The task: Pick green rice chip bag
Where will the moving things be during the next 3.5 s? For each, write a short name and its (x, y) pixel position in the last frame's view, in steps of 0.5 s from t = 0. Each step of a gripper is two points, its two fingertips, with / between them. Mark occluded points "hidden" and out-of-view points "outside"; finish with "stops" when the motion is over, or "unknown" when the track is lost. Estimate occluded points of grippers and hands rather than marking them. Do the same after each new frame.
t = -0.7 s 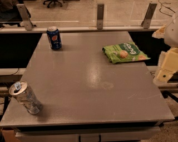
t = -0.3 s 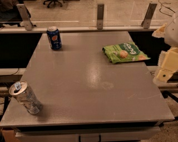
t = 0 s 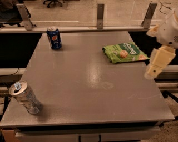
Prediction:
green rice chip bag: (125, 53) (125, 53) (125, 53) (125, 53) (125, 53) (124, 52) (118, 49) (111, 40)
robot gripper: (148, 77)/(147, 33) (130, 66)/(133, 30) (117, 59)/(121, 30) (114, 62)/(119, 36) (113, 62)/(117, 43) (112, 61)/(114, 47) (108, 54)/(110, 43) (103, 44)/(106, 33)

